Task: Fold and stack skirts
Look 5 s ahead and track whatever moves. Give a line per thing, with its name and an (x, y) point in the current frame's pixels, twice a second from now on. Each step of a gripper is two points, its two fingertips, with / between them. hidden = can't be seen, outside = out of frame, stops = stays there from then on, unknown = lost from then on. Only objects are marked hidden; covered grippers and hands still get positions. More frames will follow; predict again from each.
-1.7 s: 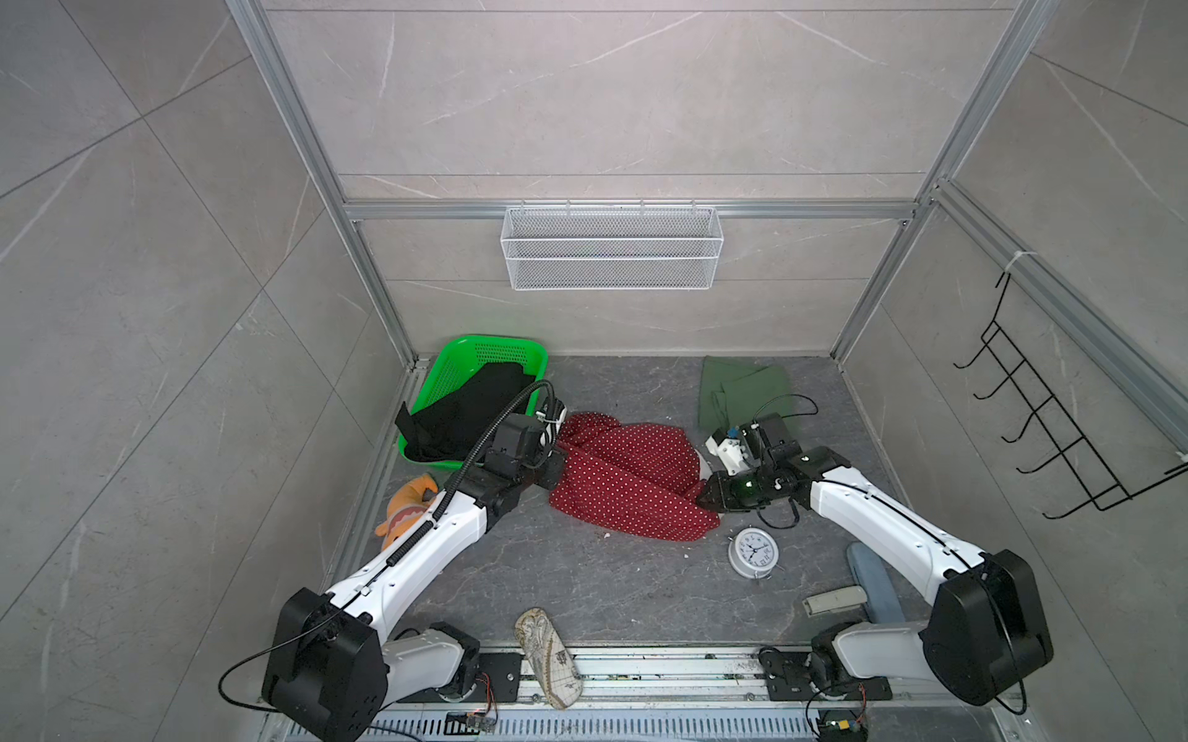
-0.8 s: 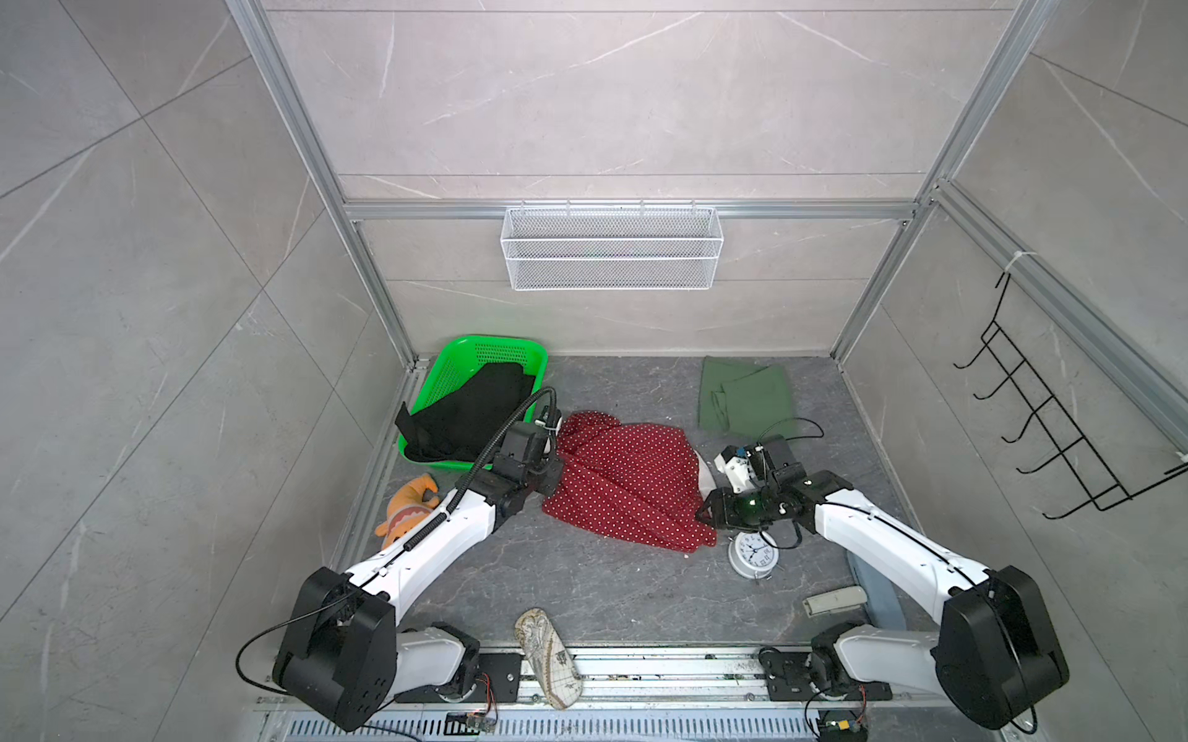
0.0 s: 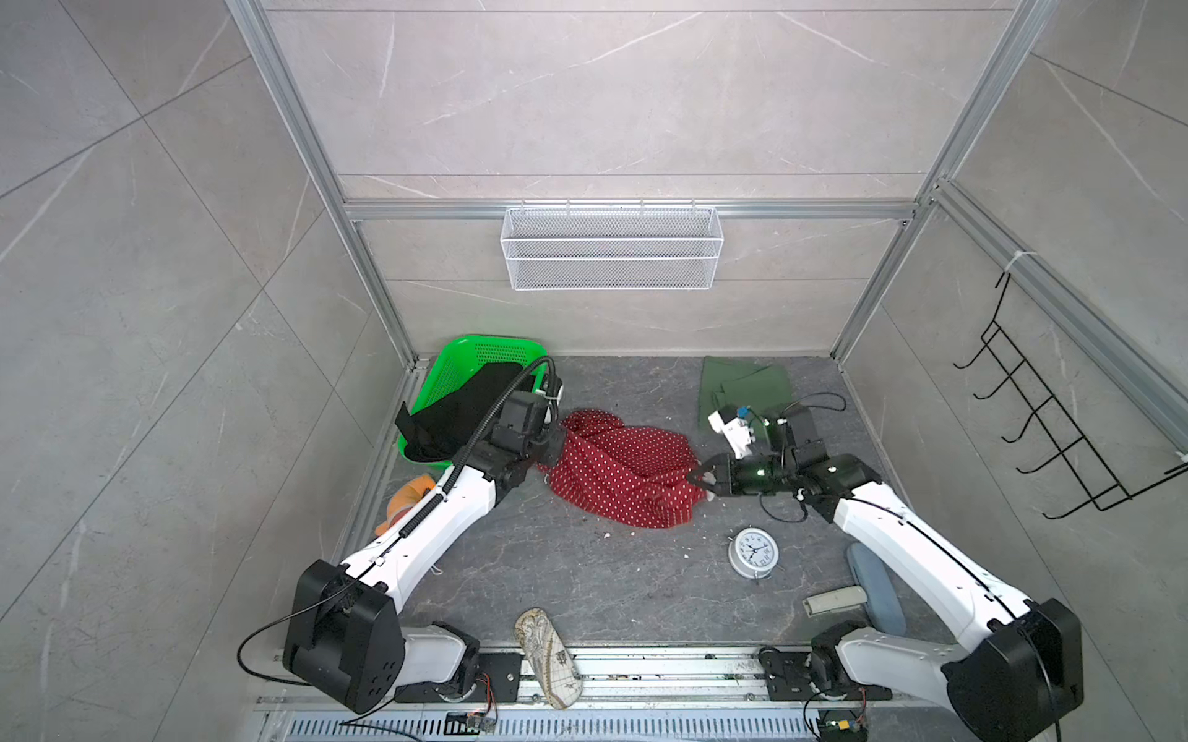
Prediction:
red polka-dot skirt: (624, 469) (627, 400) (642, 442) (631, 477) (631, 484) (634, 487) (636, 489) (637, 490) (639, 492) (640, 489) (620, 485)
robot's left gripper: (547, 427)/(547, 427) (524, 320)/(524, 320) (557, 395)/(568, 399) (550, 397)/(577, 405) (576, 447)/(600, 451) (594, 468)/(615, 469) (617, 465)/(652, 460) (624, 482)/(657, 478) (639, 488)/(646, 487) (638, 469)/(638, 469) (574, 440)/(574, 440)
robot's right gripper: (688, 477)/(689, 477) (726, 352)/(727, 352) (699, 399)/(701, 399) (641, 449)/(643, 448) (621, 480)/(630, 478) (643, 443)/(660, 439) (672, 440)/(692, 436) (689, 445)/(710, 443) (696, 444)/(717, 442) (704, 440)/(725, 439) (696, 439)/(714, 440)

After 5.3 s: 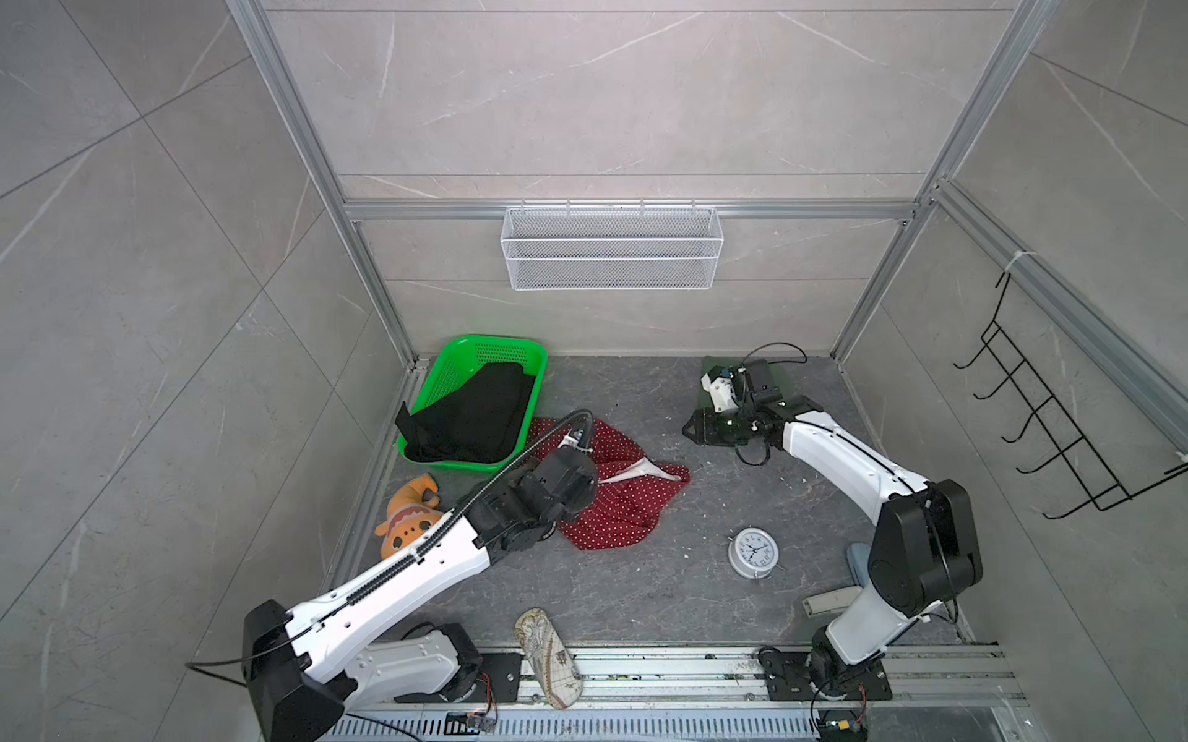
red polka-dot skirt: (605, 482) (605, 480) (603, 480) (617, 449) (636, 412) (626, 415) (586, 412) (576, 425) (609, 458) (609, 438) (557, 404)
robot's left gripper: (562, 471)/(562, 471) (564, 465)/(564, 465) (566, 462)/(566, 462) (540, 396)/(540, 396) (567, 336)/(567, 336) (517, 357)/(517, 357) (482, 382)/(482, 382) (459, 382)/(459, 382) (547, 437)/(547, 437) (539, 403)/(540, 403) (489, 379)/(489, 379)
robot's right gripper: (683, 432)/(700, 433) (678, 467)/(694, 469) (678, 476)/(682, 477) (691, 397)/(693, 397) (745, 336)/(747, 335) (736, 337)/(738, 336) (680, 325)/(681, 325) (651, 319)/(653, 318) (723, 380)/(725, 380) (706, 343)/(708, 343) (653, 291)/(654, 291)

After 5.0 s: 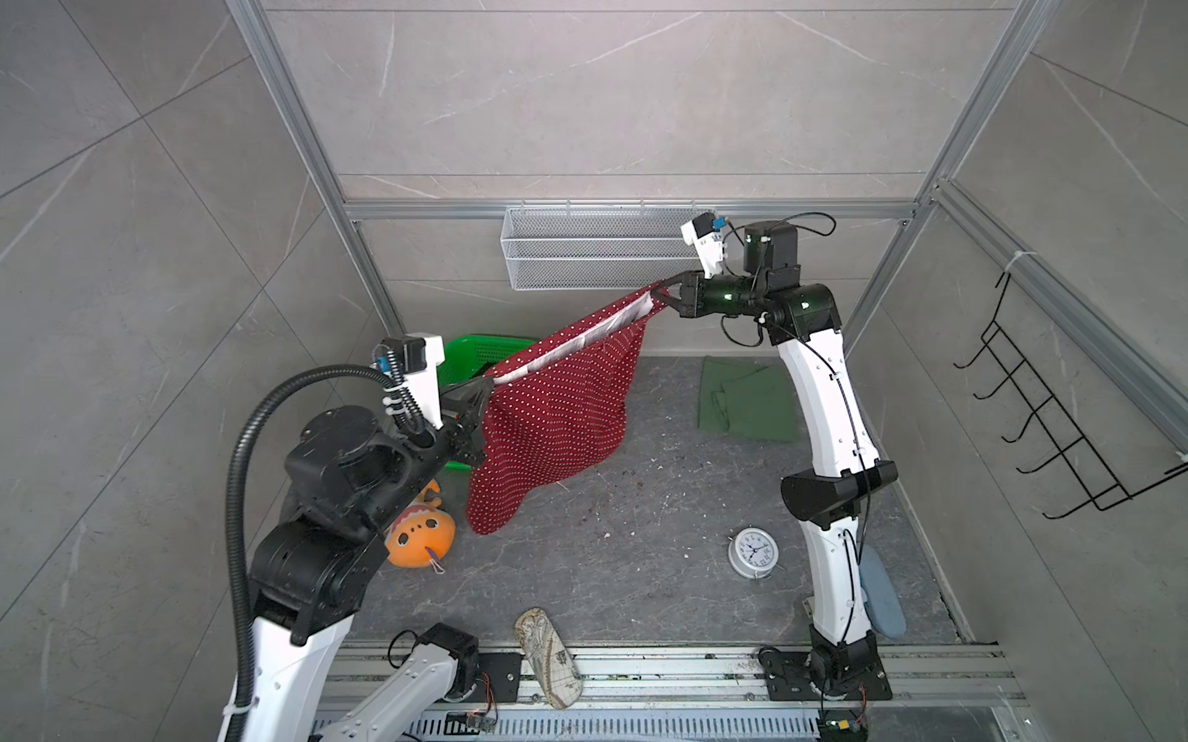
red polka-dot skirt: (557, 404) (592, 484) (626, 493) (633, 505) stops
robot's left gripper: (489, 379)/(489, 379) (592, 441)/(592, 441) (678, 476)/(679, 476) (700, 480)/(702, 481) (684, 478)/(708, 490) (634, 481)/(661, 506) (611, 484)/(640, 508) (595, 482)/(626, 503) (589, 484)/(620, 504) stops
robot's right gripper: (653, 291)/(654, 291) (676, 373)/(677, 373) (714, 396)/(719, 396) (741, 399)/(765, 397) (746, 412)/(773, 407) (716, 467)/(737, 445) (710, 519)/(714, 489) (717, 521)/(719, 491) (713, 514)/(713, 484) (718, 523)/(718, 499) (721, 516)/(721, 513)

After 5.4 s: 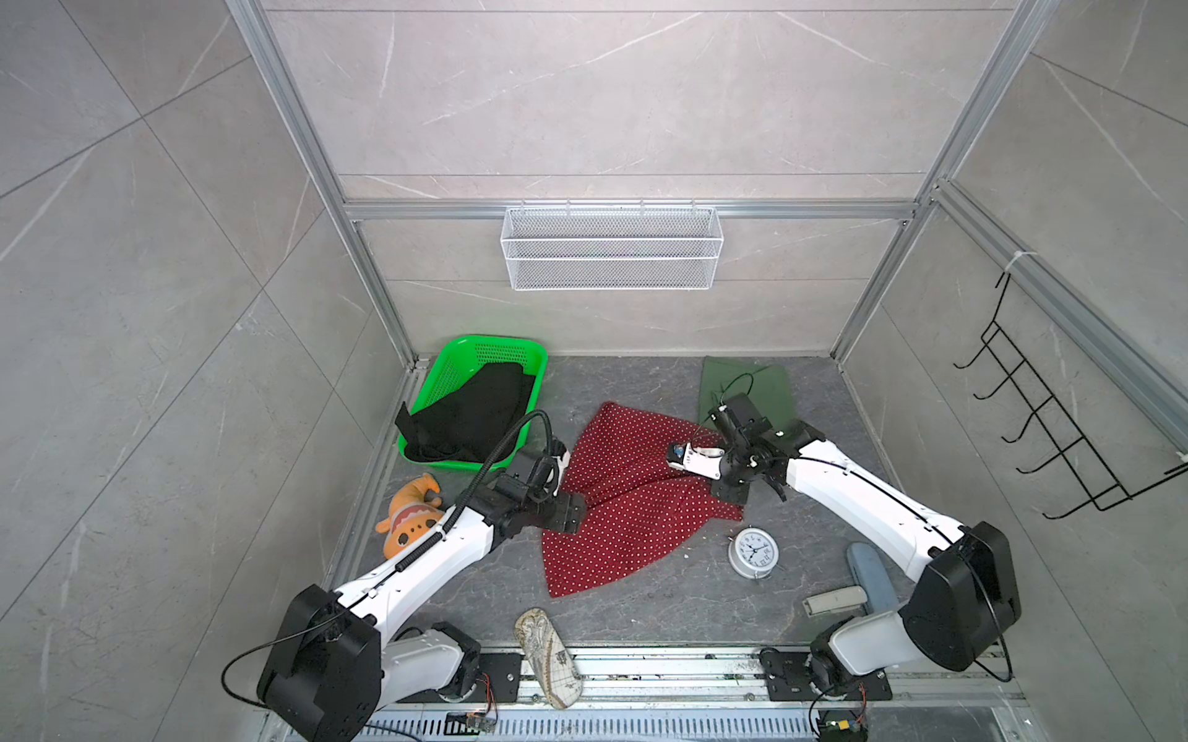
red polka-dot skirt: (635, 497) (635, 497) (635, 497) (635, 497) (636, 489) (635, 458) (627, 421) (626, 403) (626, 418) (627, 433) (623, 456)
robot's left gripper: (549, 505)/(585, 512) (540, 553)/(571, 547) (544, 584)/(566, 576) (548, 590)/(564, 584) (559, 577)/(559, 577) (531, 446)/(531, 446) (500, 351)/(500, 351) (514, 299)/(514, 298) (524, 259)/(524, 259) (527, 296)/(527, 296) (511, 423)/(511, 423)
robot's right gripper: (710, 483)/(711, 480) (705, 480)/(706, 478) (702, 489)/(703, 487) (702, 487)/(704, 485) (704, 484)/(705, 482) (718, 451)/(720, 449) (745, 392)/(747, 389) (756, 364)/(759, 361) (753, 337)/(756, 335) (752, 366)/(755, 364) (747, 466)/(750, 465)

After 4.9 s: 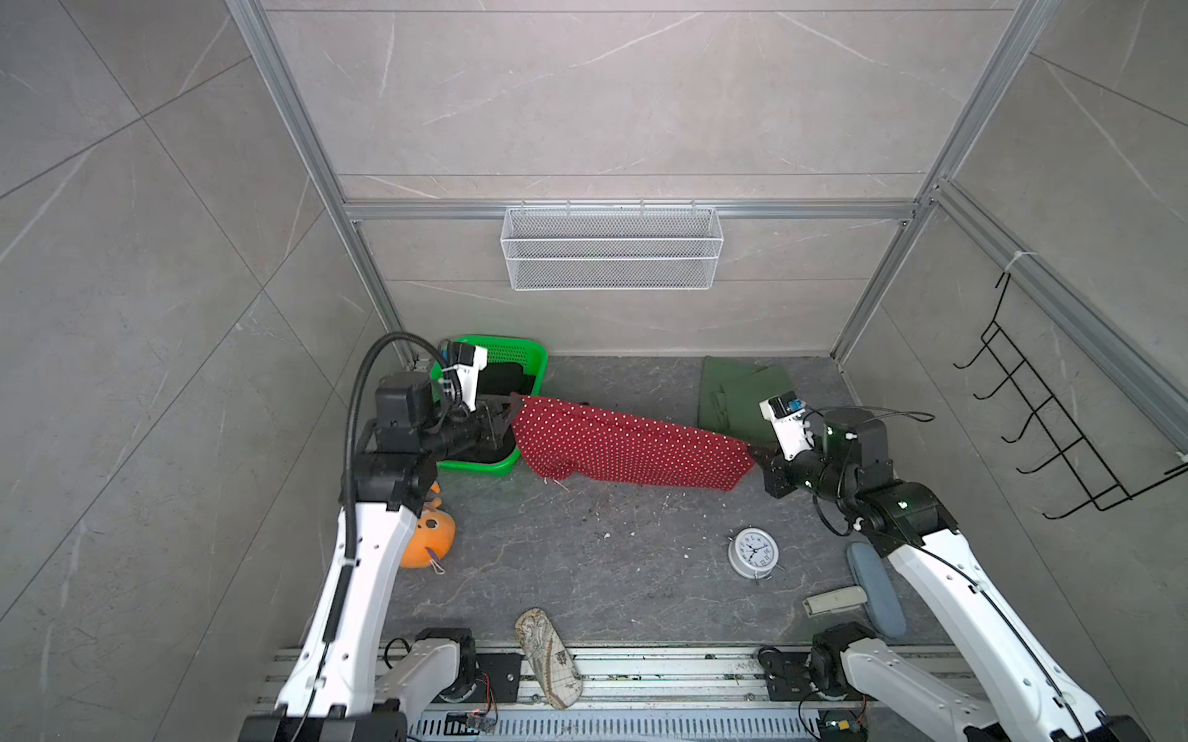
red polka-dot skirt: (627, 445) (608, 489) (608, 488) (618, 488) stops
robot's left gripper: (516, 402)/(517, 402) (498, 453)/(499, 453) (520, 416)/(521, 416) (547, 423)/(547, 423) (534, 424)/(558, 422) (535, 417)/(570, 416) (533, 457)/(567, 456) (517, 511)/(550, 506) (525, 514)/(548, 510) (554, 490)/(577, 492) (630, 483)/(656, 514)
robot's right gripper: (750, 450)/(753, 449) (726, 497)/(728, 496) (717, 481)/(720, 480) (724, 483)/(727, 483) (720, 480)/(732, 480) (715, 448)/(756, 448) (707, 457)/(738, 467) (704, 479)/(728, 486) (712, 494)/(717, 496) (708, 469)/(714, 471) (711, 452)/(729, 458)

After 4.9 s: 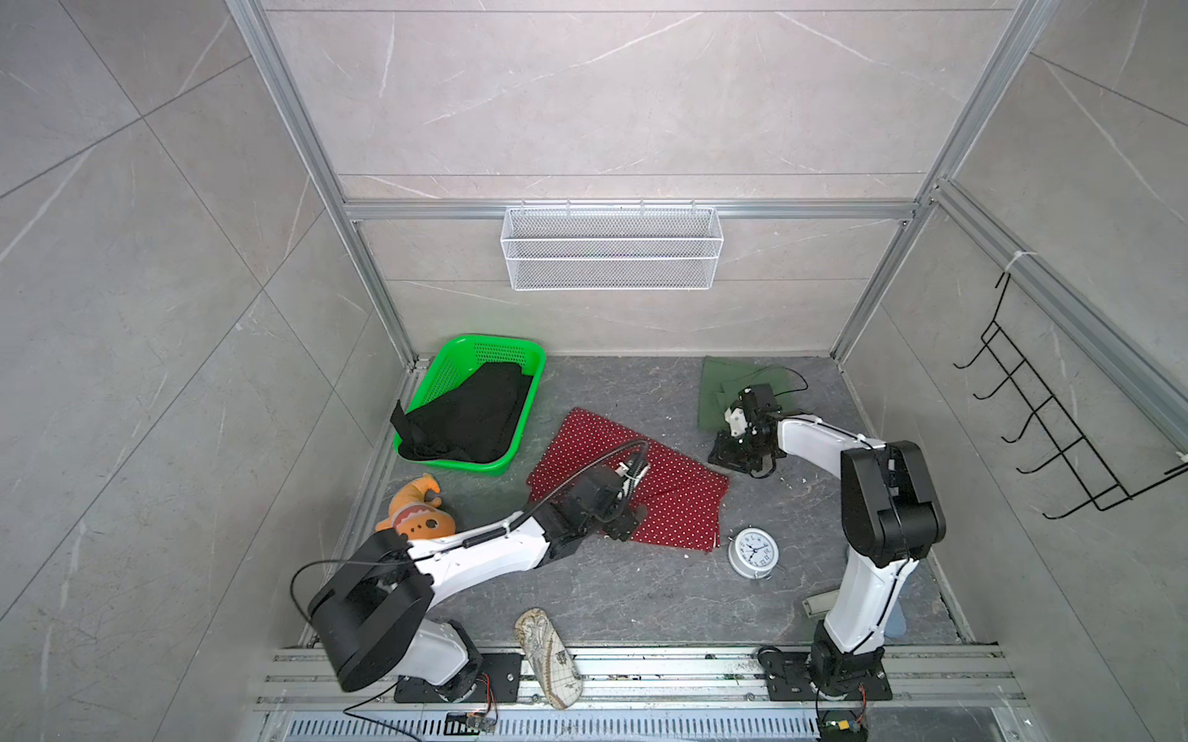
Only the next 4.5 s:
robot's left gripper: (613, 481)/(642, 508) (678, 510)/(689, 549) (698, 519)/(702, 553) (699, 530)/(699, 531) (704, 481)/(704, 482) (715, 477)/(716, 478) (716, 478)/(716, 480) (718, 480)/(718, 481) (718, 492)/(718, 493) (701, 507)/(702, 507)
robot's right gripper: (709, 460)/(721, 464) (723, 434)/(751, 445) (729, 440)/(757, 452) (730, 438)/(757, 454) (721, 439)/(745, 459) (716, 449)/(741, 473) (715, 463)/(742, 489) (711, 470)/(729, 493) (721, 482)/(723, 484) (713, 496)/(715, 498)

